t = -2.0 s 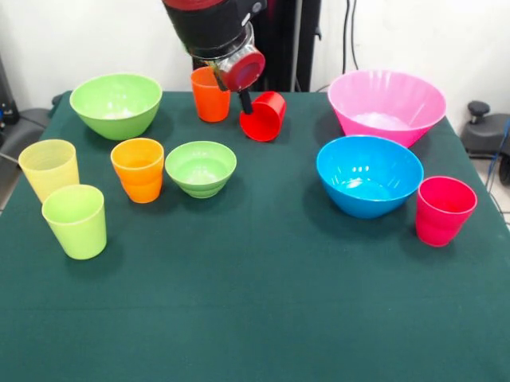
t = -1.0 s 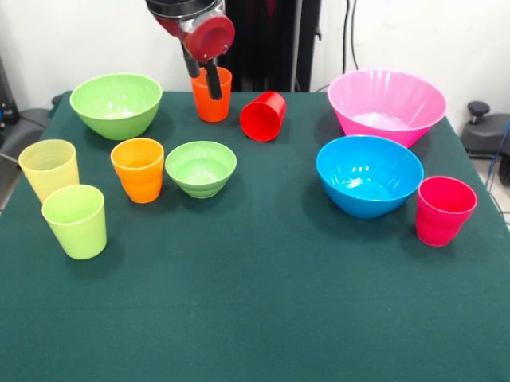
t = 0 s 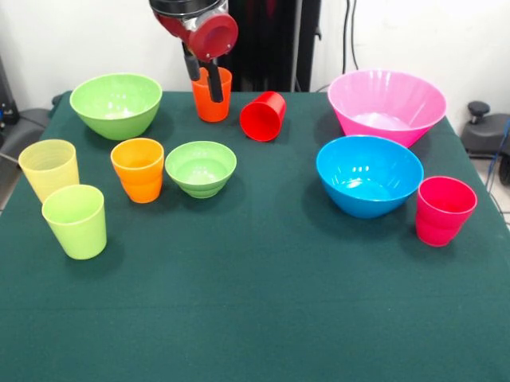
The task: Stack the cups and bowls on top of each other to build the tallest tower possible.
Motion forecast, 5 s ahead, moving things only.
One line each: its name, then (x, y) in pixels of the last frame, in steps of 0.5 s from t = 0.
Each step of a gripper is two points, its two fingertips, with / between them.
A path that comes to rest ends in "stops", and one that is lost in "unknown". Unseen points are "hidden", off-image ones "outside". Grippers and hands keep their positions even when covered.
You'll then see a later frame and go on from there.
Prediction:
gripper: (213, 98)/(197, 82) (218, 105)/(201, 89) (226, 112)/(209, 96) (235, 116)/(217, 100) (259, 131)/(241, 115) (287, 146)/(268, 129) (295, 158)/(277, 140) (296, 159)/(279, 141) (299, 167)/(281, 149) (324, 180)/(304, 163) (342, 167)/(320, 152)

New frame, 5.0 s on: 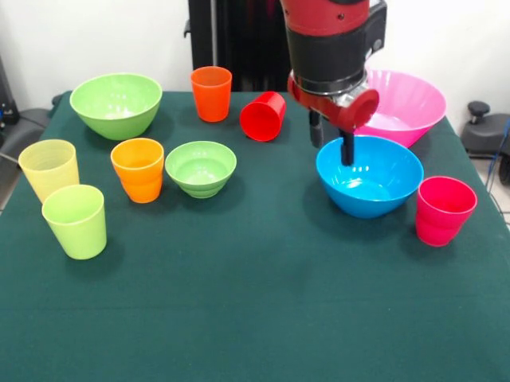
blue bowl: (370, 175) (370, 175) (370, 175) (370, 175) (370, 175) (370, 175) (370, 175) (370, 175) (370, 175) (367, 175) (358, 174)
gripper: (342, 160)/(320, 146) (323, 148)/(301, 135) (308, 152)/(284, 141) (332, 157)/(305, 148) (365, 163)/(336, 157) (368, 167)/(339, 162) (358, 171)/(330, 166) (355, 172)/(328, 167) (352, 173)/(325, 168) (350, 173)/(323, 168) (338, 175)/(312, 170)

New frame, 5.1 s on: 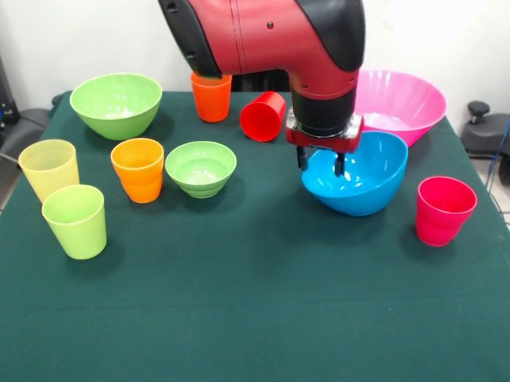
blue bowl: (356, 174) (351, 173) (354, 174) (365, 177) (373, 179) (373, 179) (373, 179) (373, 179) (373, 179) (375, 179) (379, 180)
crimson pink cup: (444, 210) (444, 210) (444, 210) (446, 210) (449, 211) (449, 211) (449, 211) (449, 211) (449, 211) (451, 211) (455, 213)
gripper: (336, 175)/(310, 170) (332, 176)/(306, 171) (333, 176)/(307, 171) (332, 175)/(306, 171) (333, 175)/(306, 171) (337, 180)/(311, 175) (343, 193)/(317, 189) (344, 194)/(319, 190) (345, 194)/(319, 190) (336, 192)/(330, 191) (338, 192)/(333, 191)

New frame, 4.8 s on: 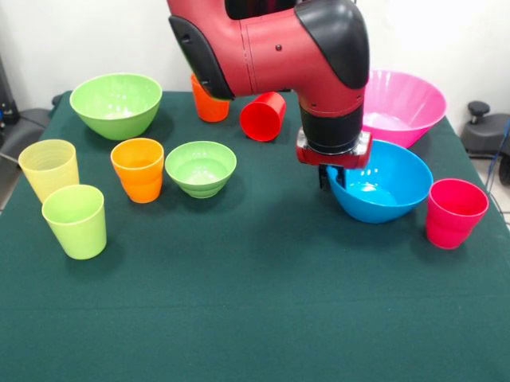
blue bowl: (379, 180) (378, 179) (375, 177) (361, 186) (356, 184) (348, 169) (320, 152) (295, 136) (275, 125) (248, 113) (230, 103)
gripper: (337, 192)/(333, 191) (337, 191)/(333, 191) (331, 185)/(330, 184) (318, 181)/(318, 181) (314, 179)/(314, 179) (309, 165)/(309, 165) (281, 148)/(281, 148) (260, 131)/(260, 131) (241, 120)/(241, 120) (219, 107)/(219, 107) (199, 95)/(199, 95)

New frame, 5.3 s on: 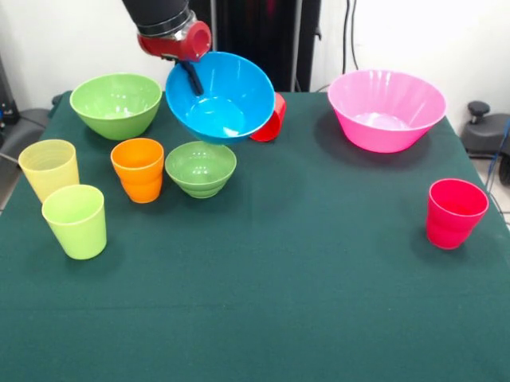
blue bowl: (220, 98) (224, 100) (226, 104) (220, 108) (211, 111) (206, 117) (203, 124) (210, 132) (216, 138) (218, 139) (202, 137)
gripper: (198, 93)/(198, 93) (202, 95)/(202, 95) (200, 102)/(200, 102) (191, 105)/(191, 105) (183, 107)/(183, 107) (177, 115)/(177, 115) (173, 120)/(173, 120) (184, 129)/(184, 129) (190, 134)/(190, 134) (194, 136)/(194, 136) (181, 135)/(181, 135)

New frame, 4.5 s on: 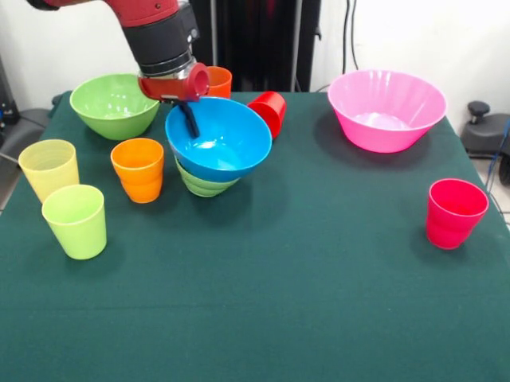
blue bowl: (218, 139) (200, 137) (195, 136) (197, 137) (203, 140) (203, 141) (203, 141) (202, 142) (201, 144) (202, 146) (205, 148)
light orange cup: (139, 169) (132, 169) (129, 169) stops
gripper: (193, 136)/(193, 136) (179, 134)/(179, 134) (170, 133)/(170, 133) (174, 134)/(174, 134) (181, 137)/(181, 137) (180, 138)/(180, 138) (180, 139)/(180, 139) (181, 139)/(178, 139) (189, 140)/(171, 138) (186, 140)/(167, 138) (176, 134)/(157, 132)

